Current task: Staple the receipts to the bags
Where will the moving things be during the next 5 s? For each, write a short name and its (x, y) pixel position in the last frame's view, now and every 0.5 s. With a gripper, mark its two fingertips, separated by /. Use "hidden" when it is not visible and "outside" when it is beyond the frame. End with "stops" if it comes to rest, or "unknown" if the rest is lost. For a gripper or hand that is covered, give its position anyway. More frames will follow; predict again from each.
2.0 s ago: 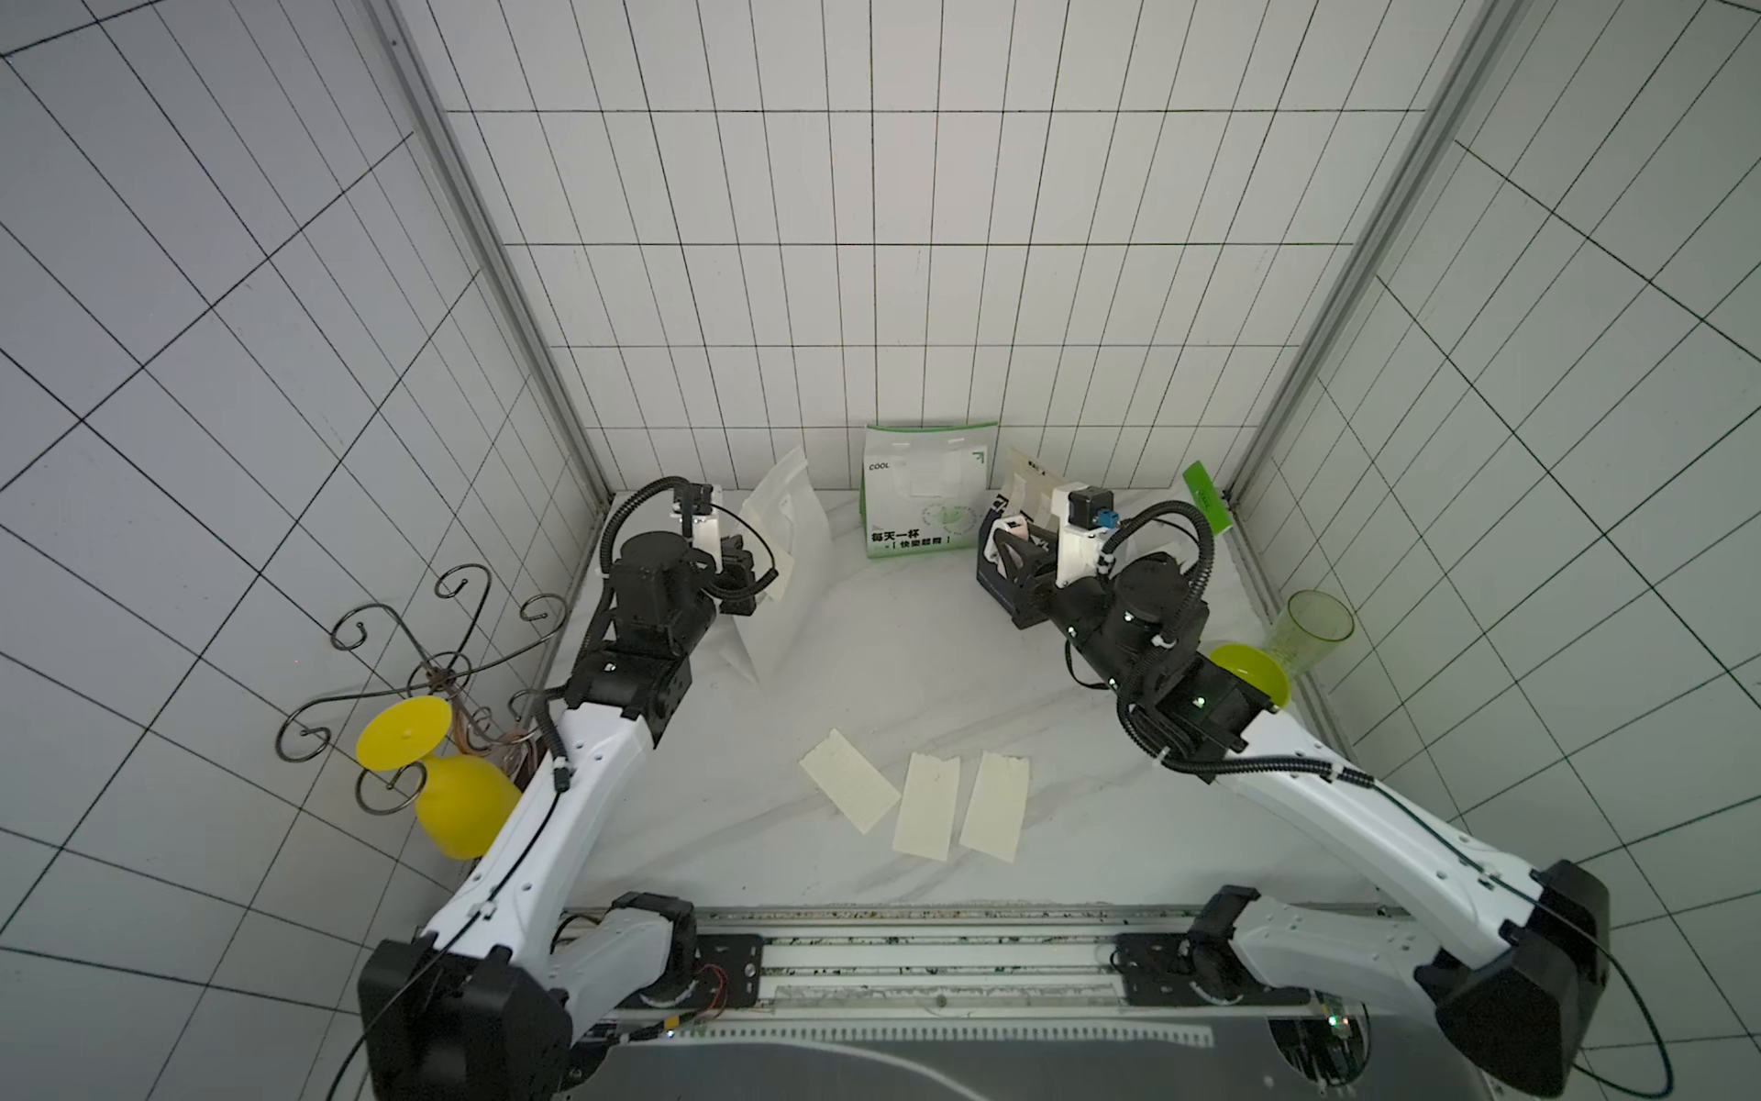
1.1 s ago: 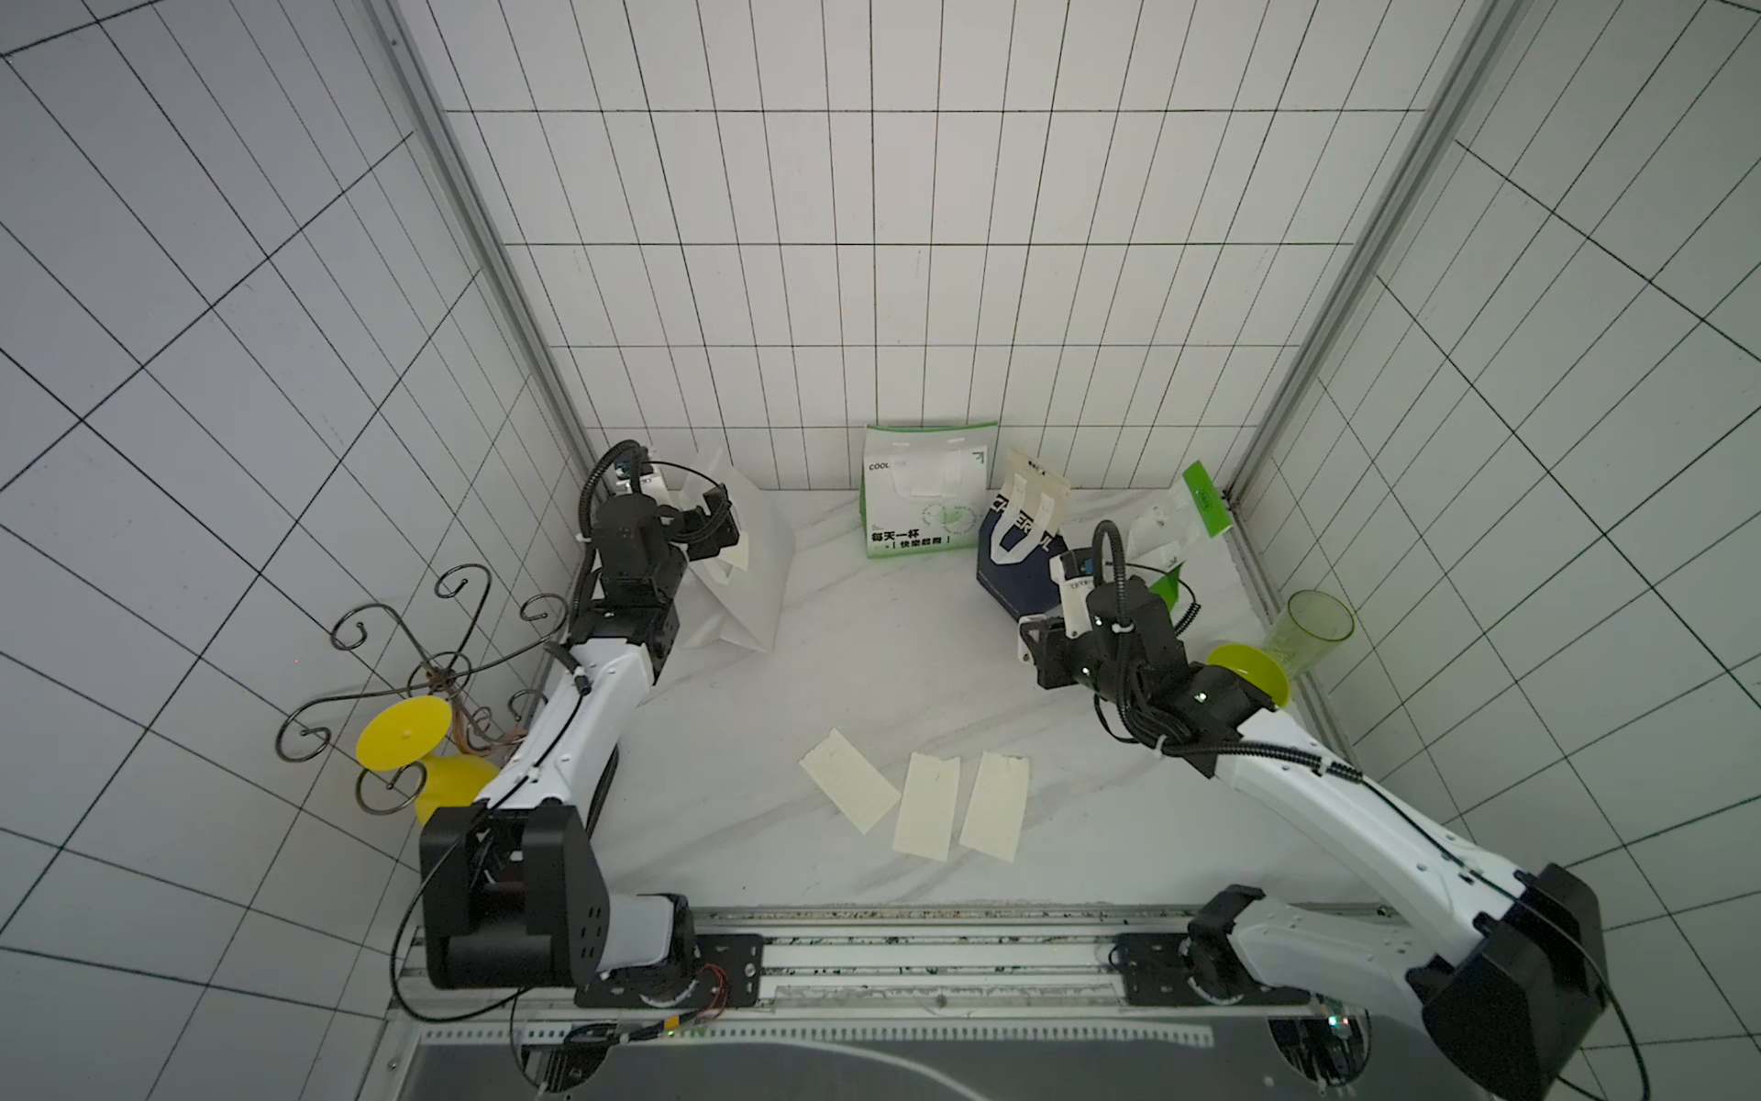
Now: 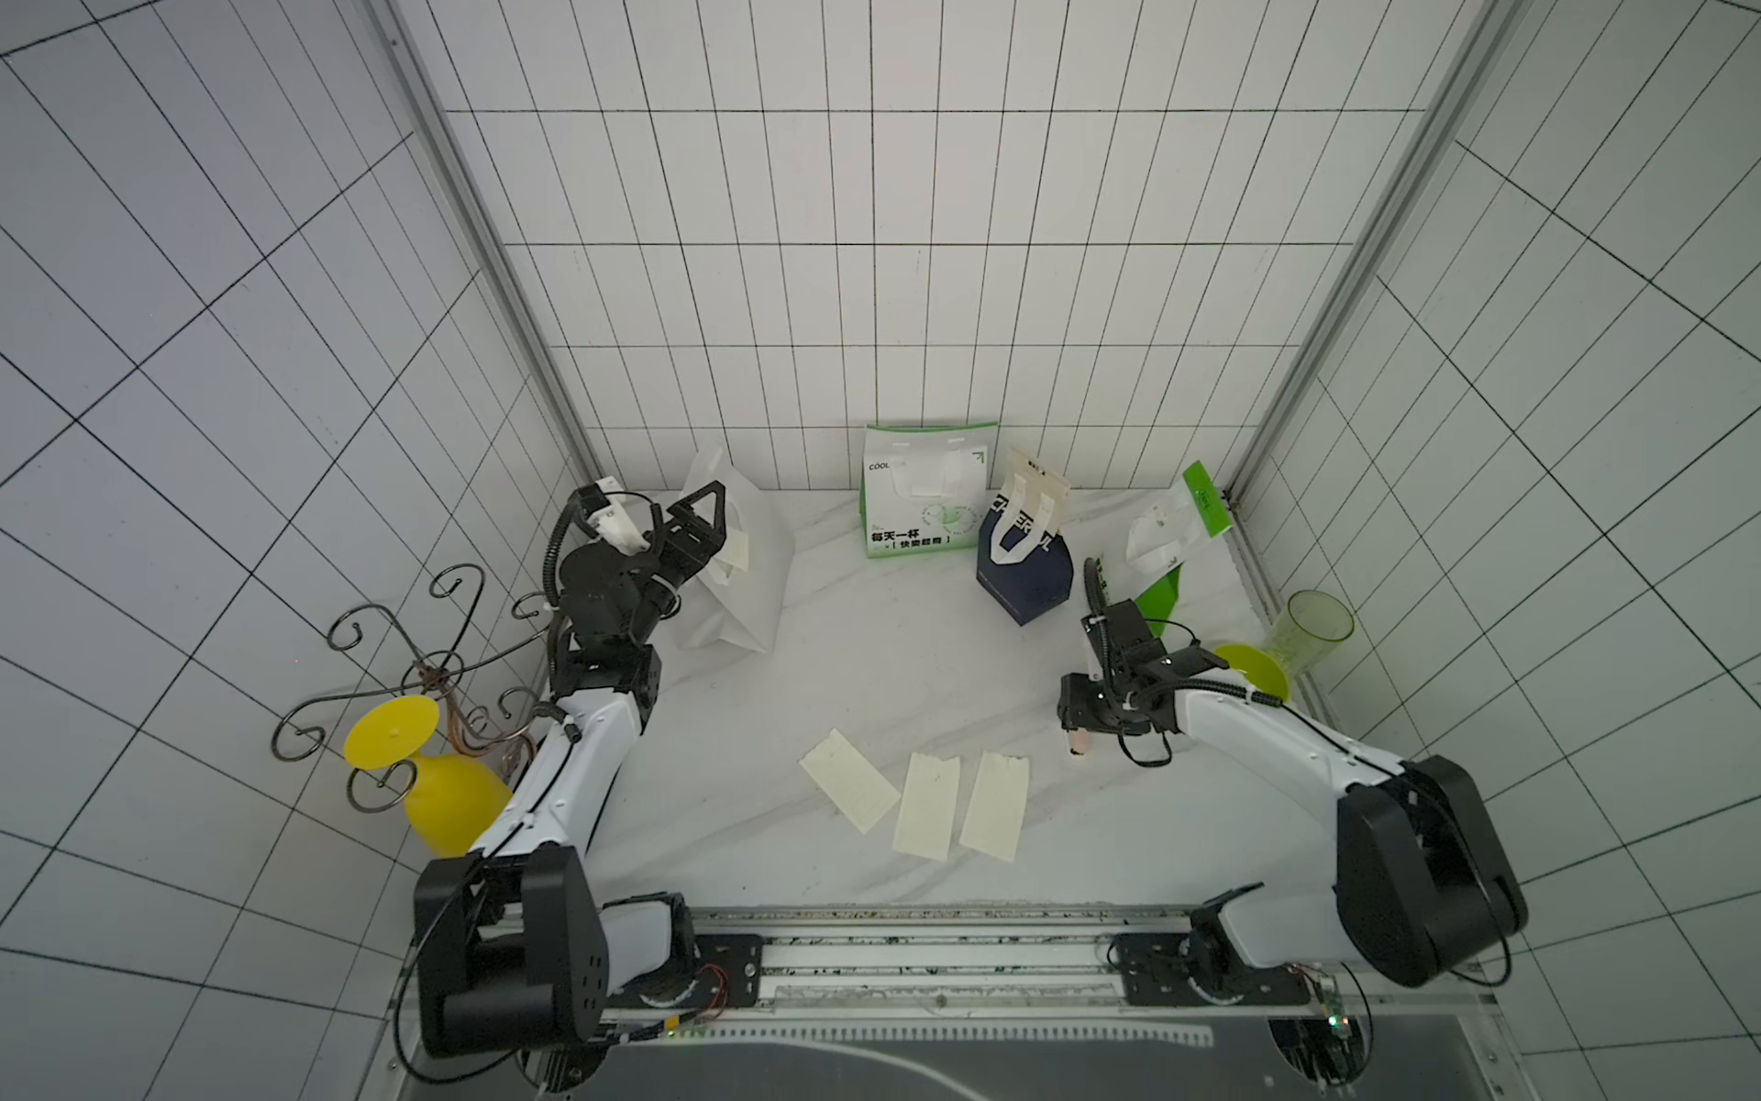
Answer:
wide green and white bag: (927, 490) (927, 490) (927, 490) (927, 490) (928, 491) (926, 497) (908, 506) (903, 550) (935, 611) (926, 609) (917, 606)
robot's left gripper: (684, 517)/(717, 486) (709, 494)/(748, 475) (824, 412)/(882, 428) (832, 435)/(883, 457) (856, 417)/(892, 443) (890, 433)/(895, 438) (872, 455)/(873, 457) (850, 496)/(851, 497) (898, 558)/(900, 559) (884, 588)/(887, 589) (883, 589)/(885, 590)
robot's right gripper: (1061, 711)/(1100, 715) (1054, 624)/(1094, 628) (1020, 616)/(1058, 616) (1002, 660)/(1035, 659) (987, 665)/(1019, 662) (990, 661)/(1021, 659) (991, 656)/(1022, 654) (1002, 639)/(1033, 635) (976, 636)/(1007, 638) (949, 561)/(981, 574) (901, 541)/(931, 553)

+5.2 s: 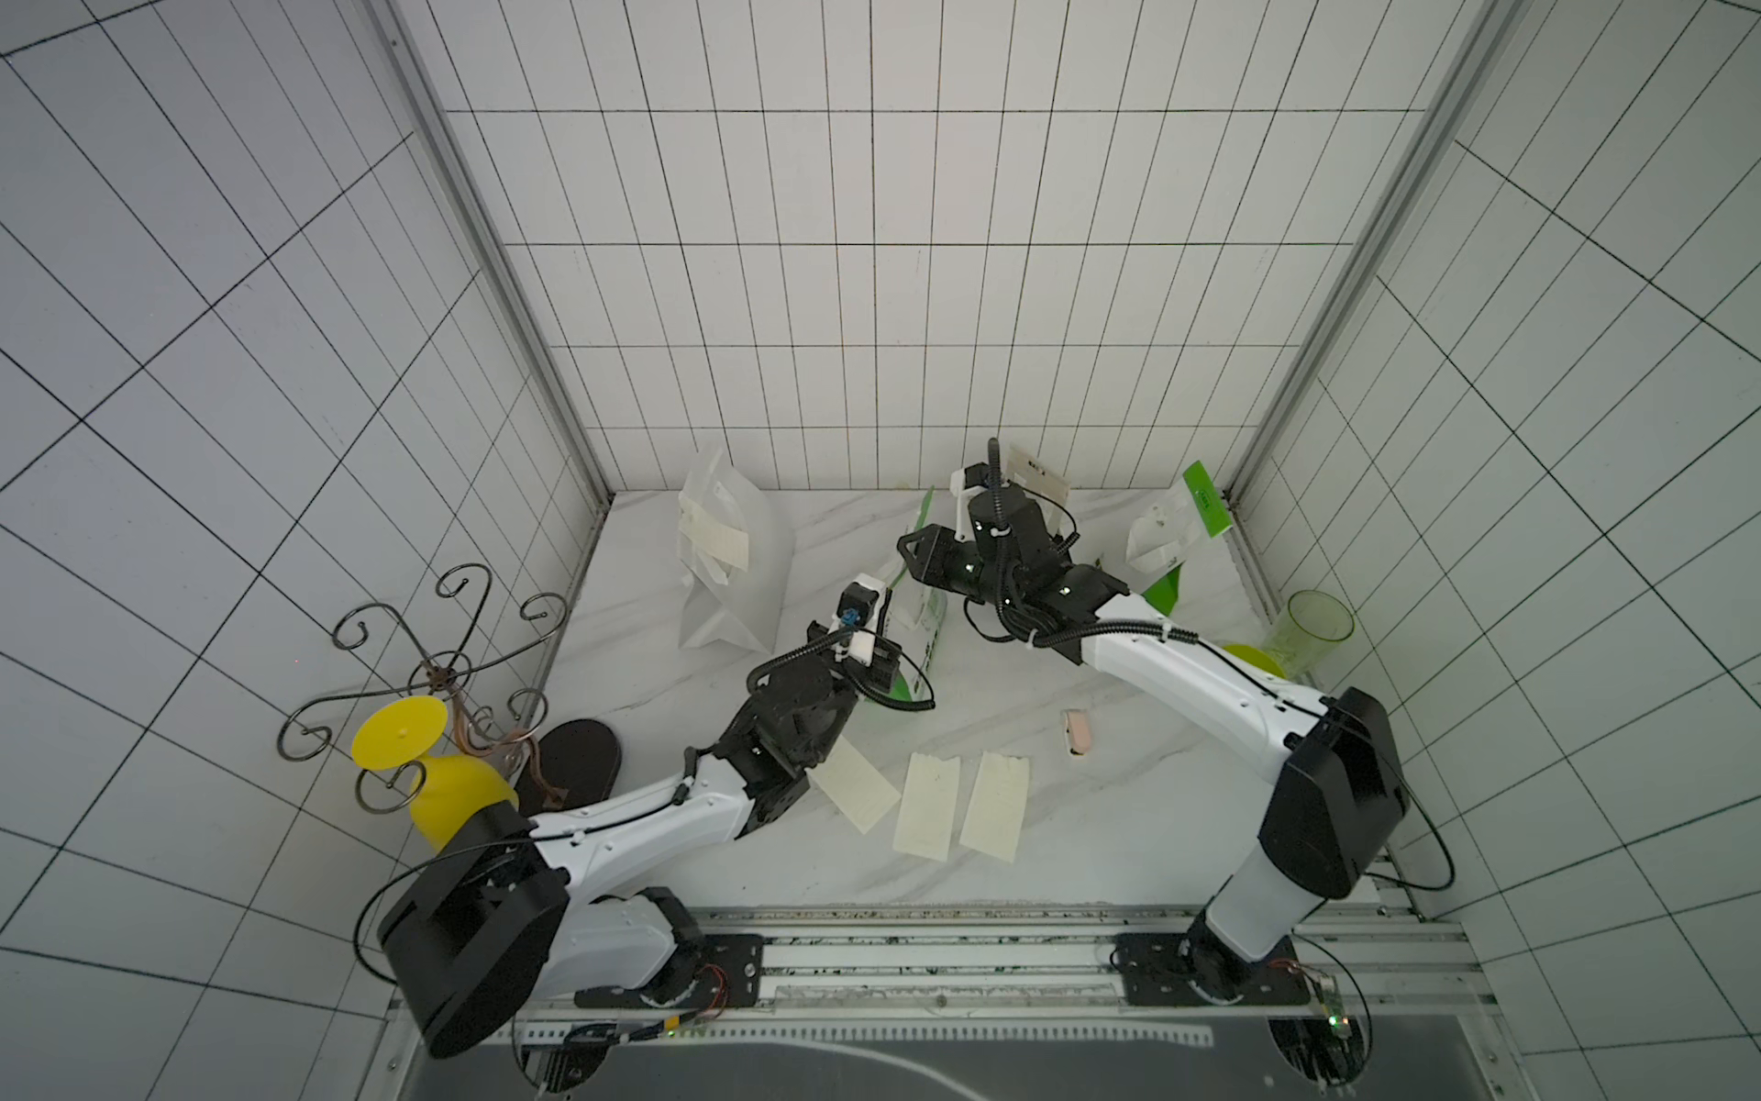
wide green and white bag: (914, 606) (889, 573) (903, 589) (908, 641) (908, 641) (908, 641) (908, 640) stops
robot's left gripper: (884, 592)/(887, 593) (832, 553)/(910, 590) (751, 563)/(833, 599) (763, 589)/(840, 636) (773, 602)/(850, 647) (760, 604)/(840, 641) (761, 609)/(840, 646) (764, 611)/(842, 648) (761, 612)/(840, 649) (760, 616)/(839, 652) (765, 605)/(844, 639)
robot's right gripper: (903, 541)/(917, 545) (929, 518)/(931, 518) (920, 533)/(921, 531) (913, 571)/(917, 557) (934, 518)/(959, 486) (980, 666)/(1002, 656) (957, 703)/(982, 697) (979, 669)/(1002, 667) (997, 718)/(1027, 717) (1000, 778)/(1027, 780) (1005, 760)/(1007, 759)

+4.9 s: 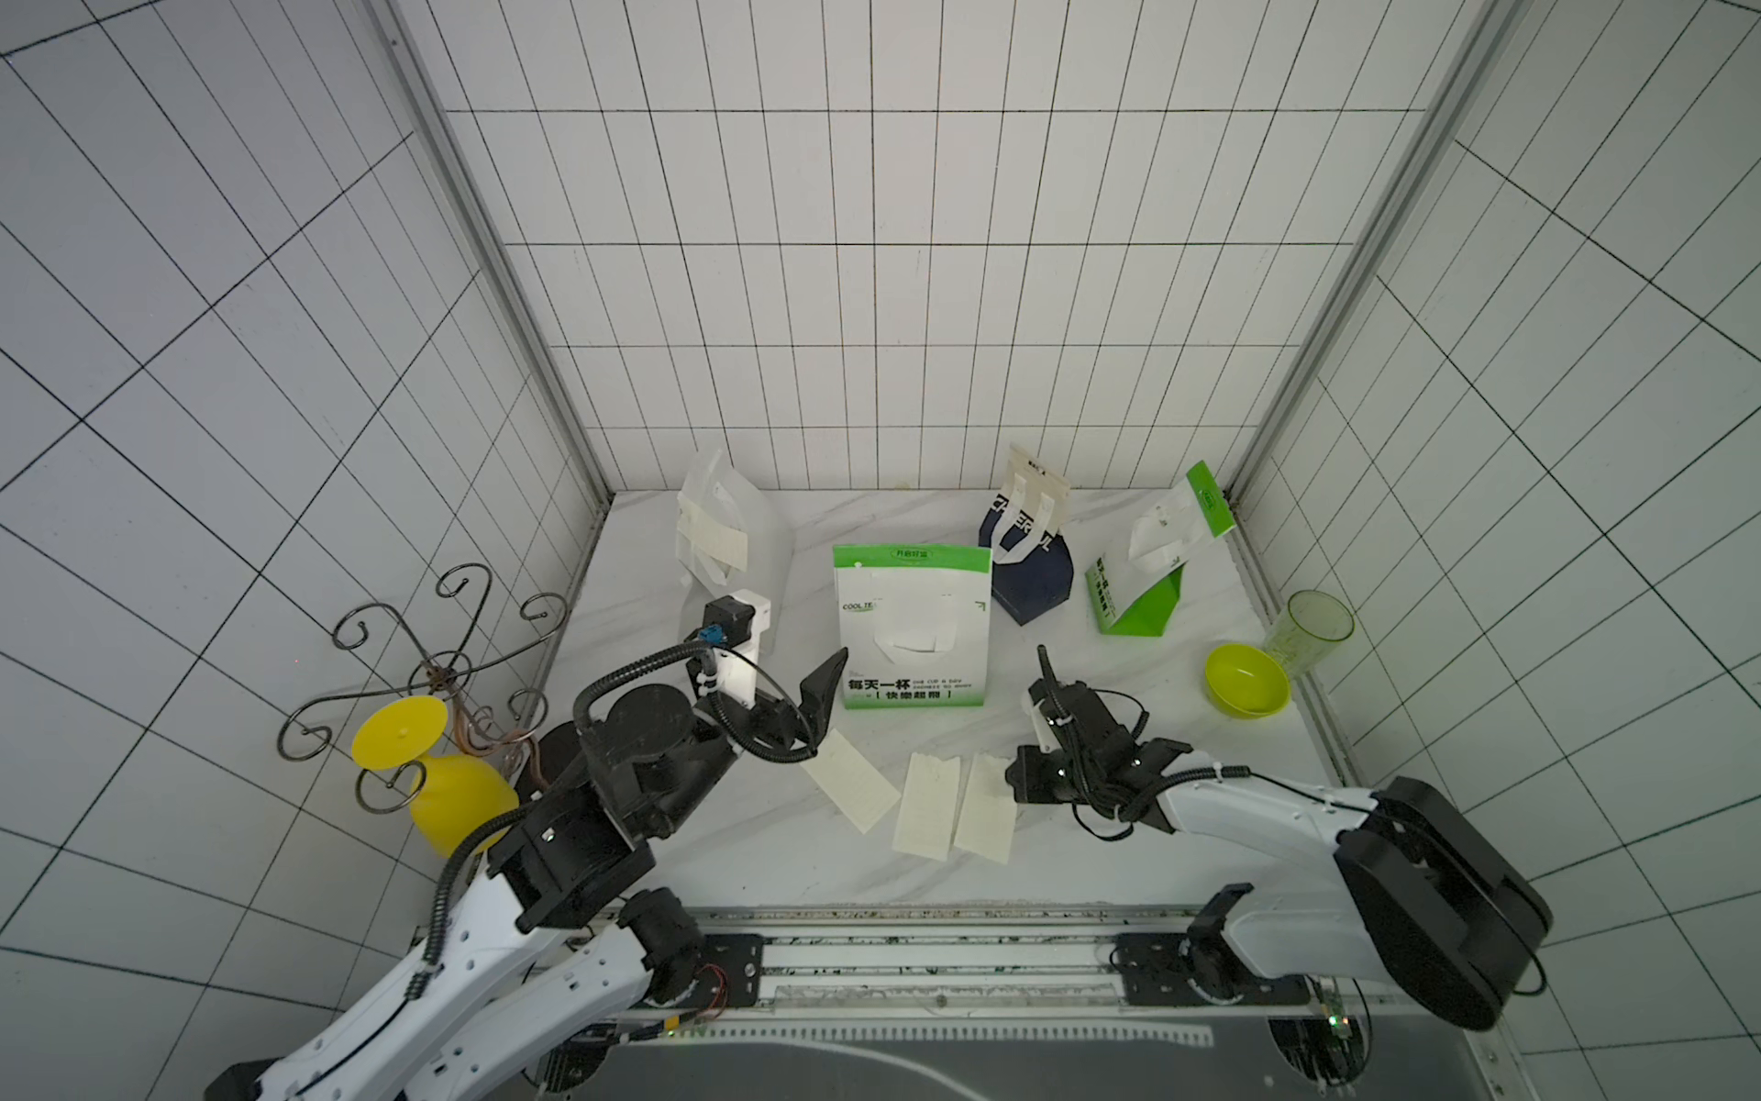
cream paper receipt: (988, 809) (952, 727) (925, 660) (905, 608) (901, 587) (903, 579) (910, 588) stops
robot's left gripper: (765, 615)/(844, 650) (765, 522)/(832, 542) (828, 500)/(874, 529) (858, 511)/(888, 538) (867, 524)/(893, 549) (875, 535)/(897, 557) (877, 541)/(898, 563) stops
robot's right gripper: (1005, 777)/(1008, 777) (985, 712)/(987, 711) (916, 597)/(917, 596) (908, 558)/(909, 557) (910, 552)/(911, 551) (916, 541)/(918, 540) (921, 560)/(922, 558) stops

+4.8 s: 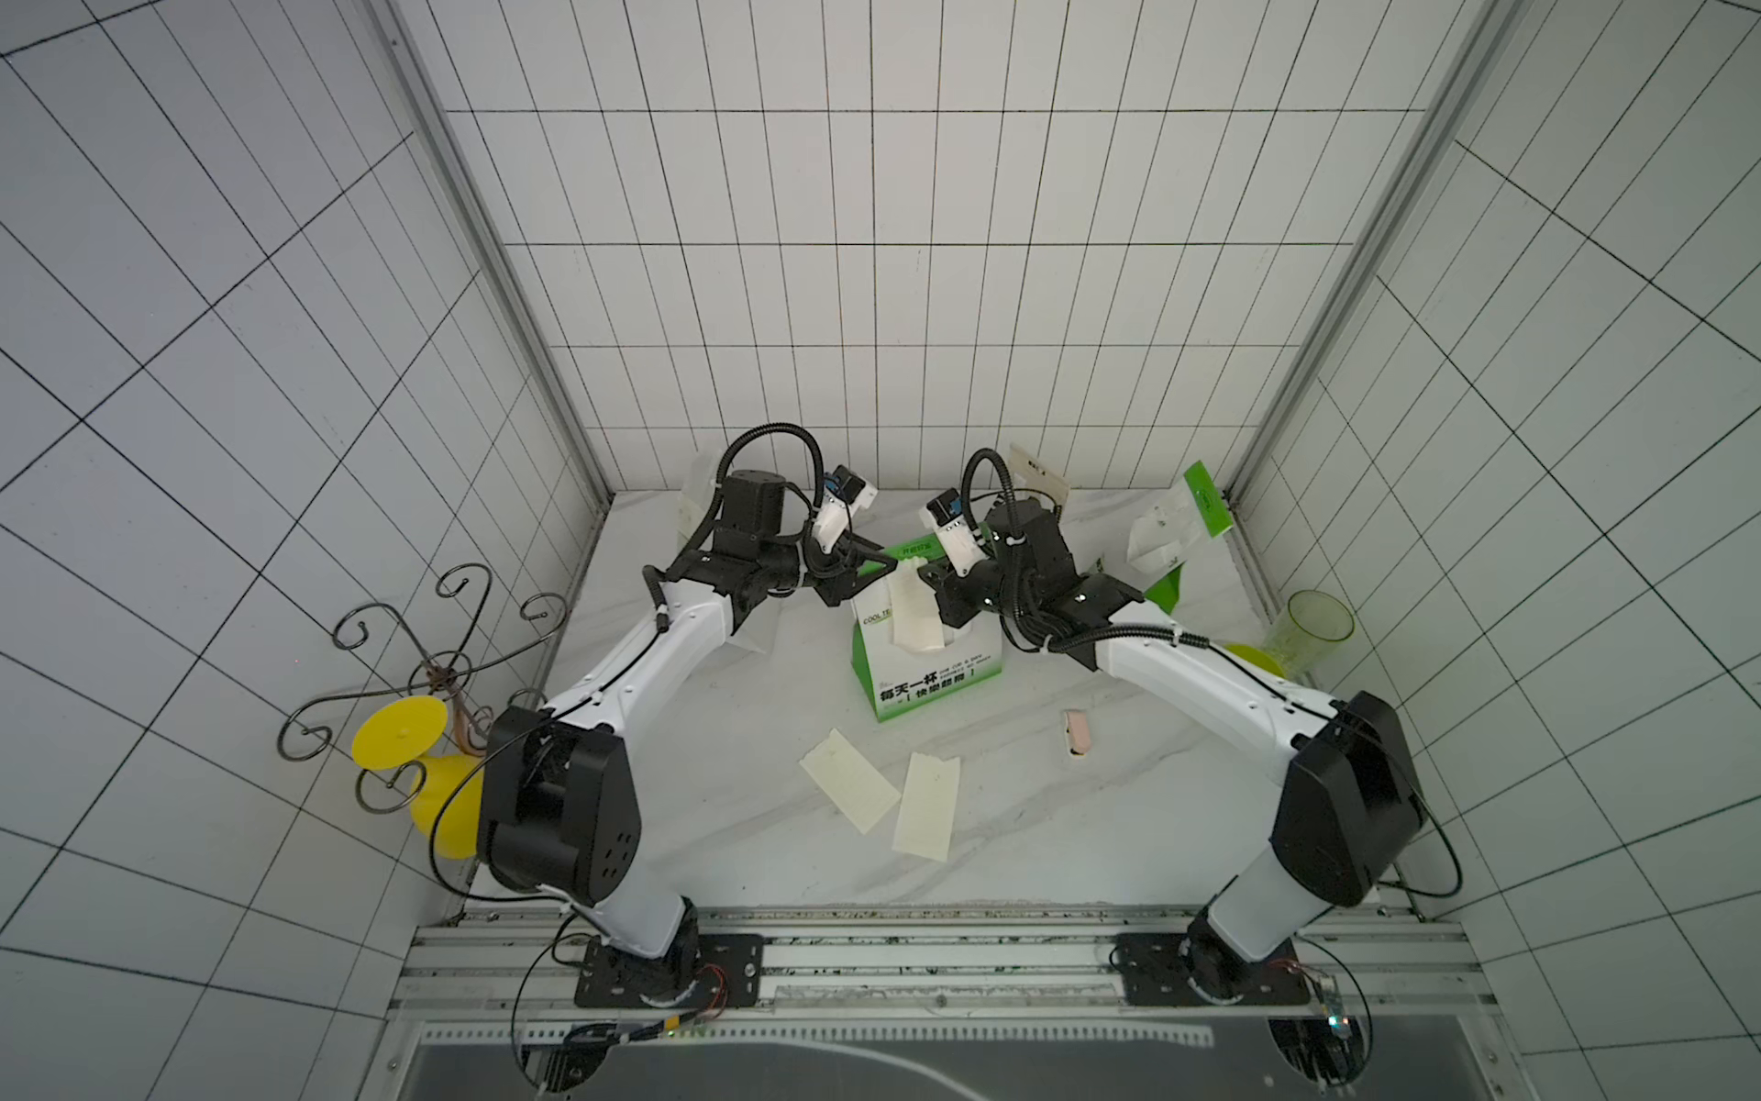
robot's right gripper: (919, 572)/(921, 571) (921, 557)/(923, 556) (916, 558)/(917, 557) (916, 558)/(918, 556) (917, 551)/(919, 550) (917, 548)/(918, 546) (915, 554)/(917, 552) (925, 542)/(957, 526) (1044, 643)/(1080, 645) (1052, 714)/(1090, 717) (1063, 733)/(1084, 734)

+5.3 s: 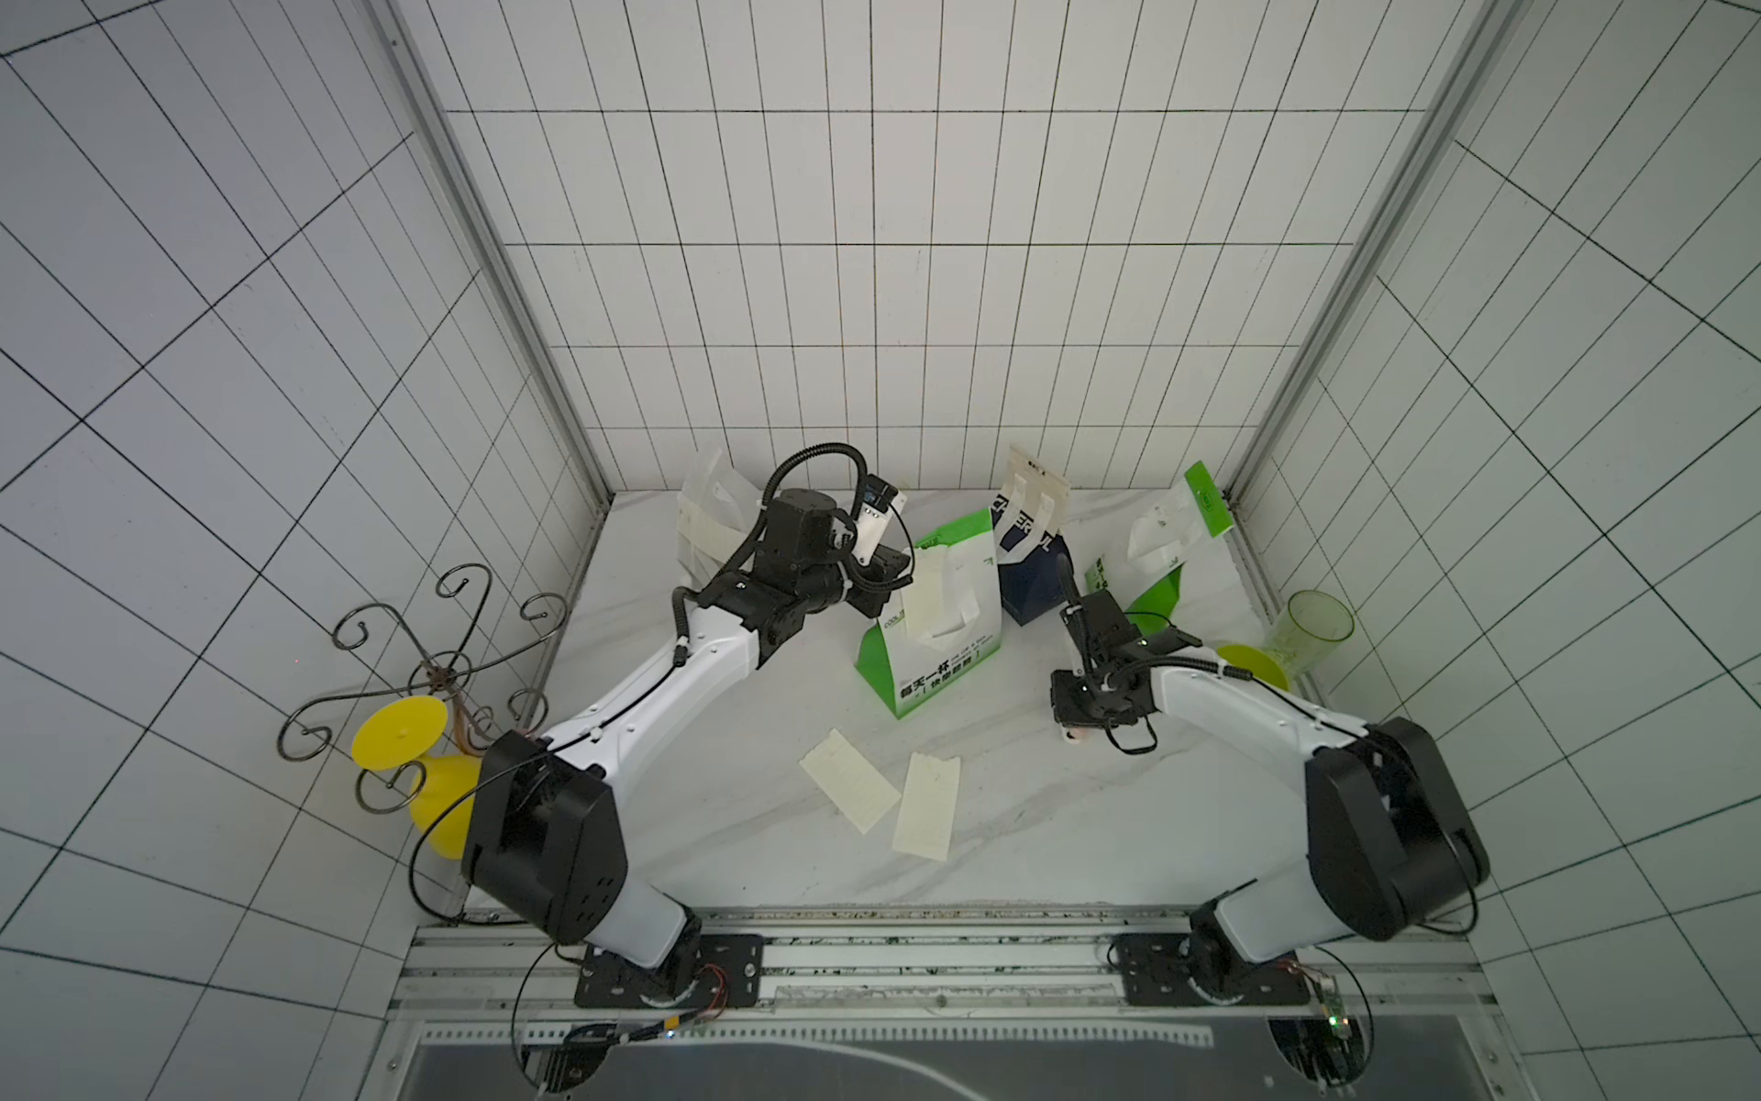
small pink stapler: (1073, 718) (993, 509) (967, 519) (931, 538) (930, 559) (958, 531) (971, 502) (934, 515) (926, 519) stops
robot's right gripper: (1060, 713)/(1077, 714) (984, 558)/(999, 554) (938, 504)/(952, 498) (910, 537)/(923, 530) (917, 556)/(931, 551) (939, 526)/(953, 522) (958, 482)/(973, 476) (918, 503)/(933, 496) (903, 515)/(918, 507) stops

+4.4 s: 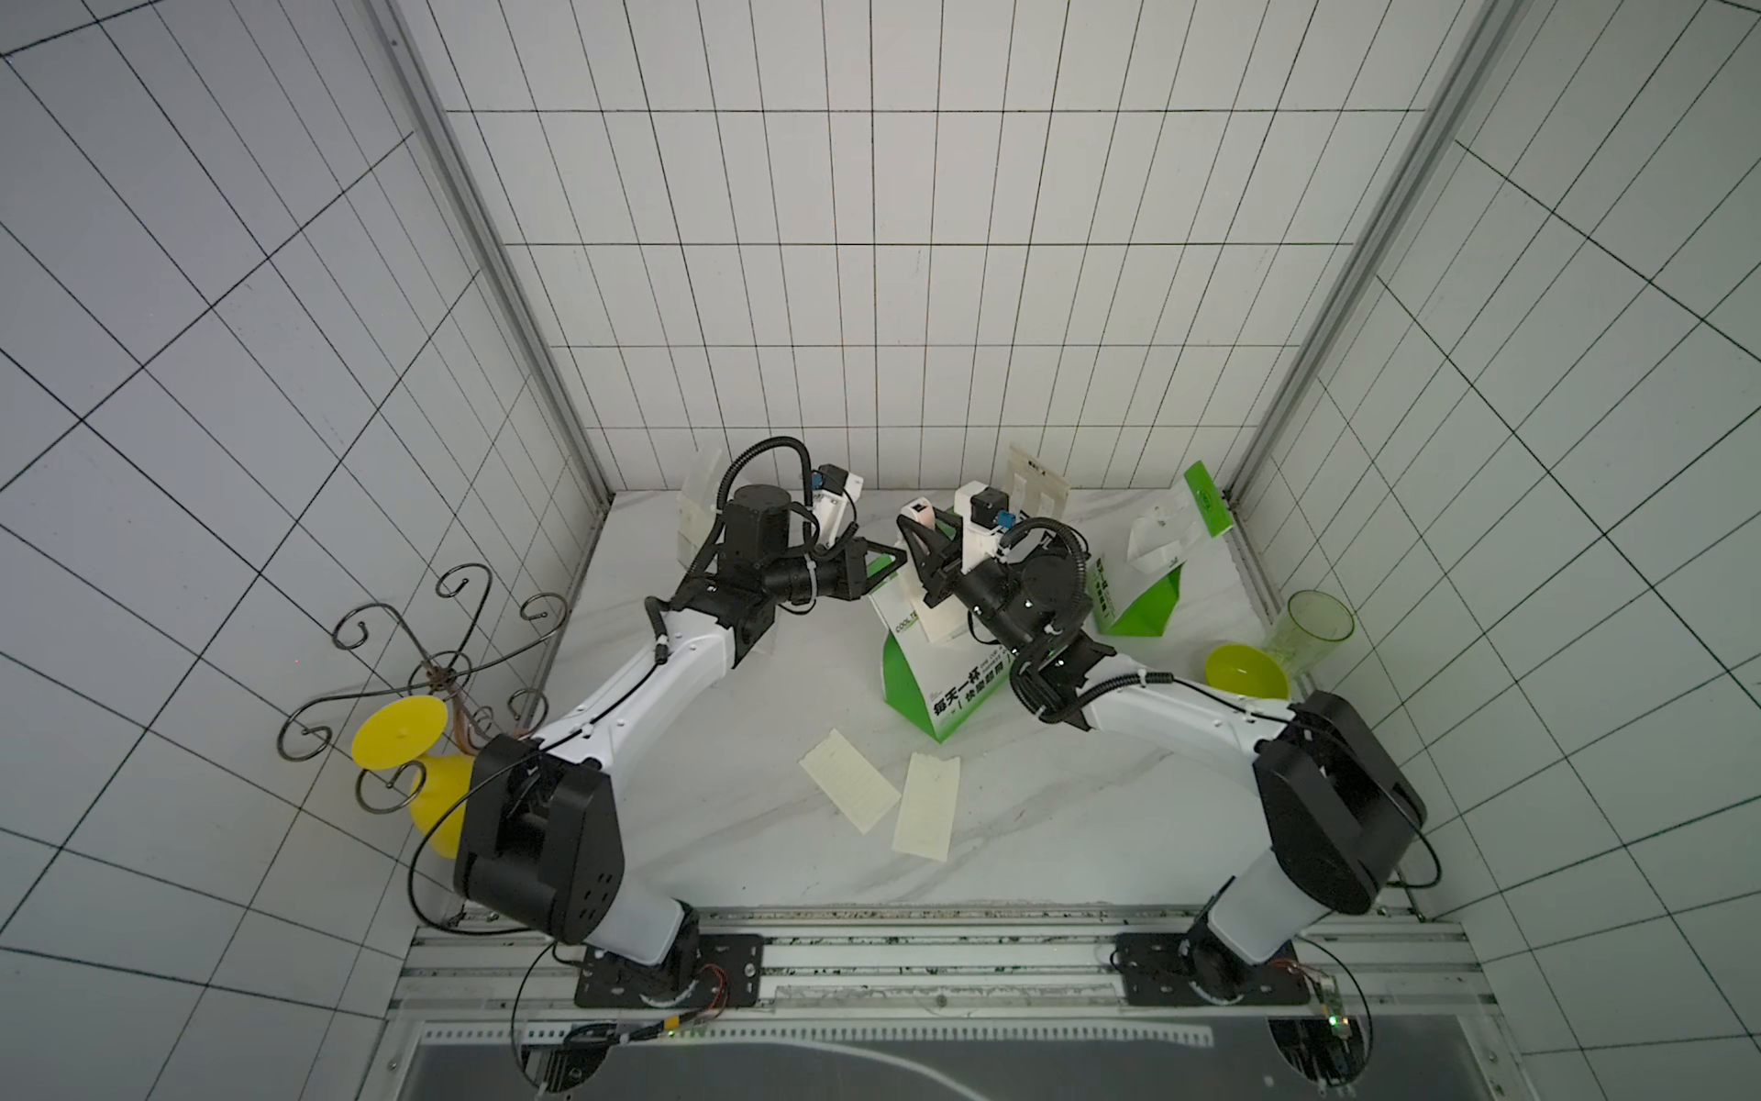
wide green and white bag: (949, 633) (948, 638) (946, 641) (943, 638) (938, 634) (934, 631) (930, 625) (933, 614) (944, 634) (967, 672) (971, 672)
small pink stapler: (922, 523) (922, 525) (921, 527) (916, 532) (917, 537) (918, 541) (919, 546) (916, 553) (928, 584) (956, 628) (959, 632)
cream paper receipt: (933, 595) (933, 598) (932, 601) (930, 606) (929, 608) (928, 610) (926, 610) (919, 603) (923, 624) (942, 664) (946, 668)
robot's left gripper: (904, 557)/(905, 557) (904, 561)/(905, 561) (905, 564)/(906, 564) (904, 566)/(905, 566) (903, 570)/(905, 570) (904, 572)/(906, 573) (907, 574)/(908, 575) (899, 570)/(900, 572) (908, 592)/(909, 594) (931, 631)/(931, 633) (935, 638)/(936, 641)
robot's right gripper: (902, 516)/(917, 508) (900, 519)/(915, 511) (901, 520)/(916, 512) (896, 528)/(911, 520) (895, 536)/(910, 528) (901, 542)/(916, 534) (900, 547)/(922, 535) (925, 545)/(957, 528) (949, 601)/(985, 575) (962, 605)/(995, 564) (938, 648)/(959, 597)

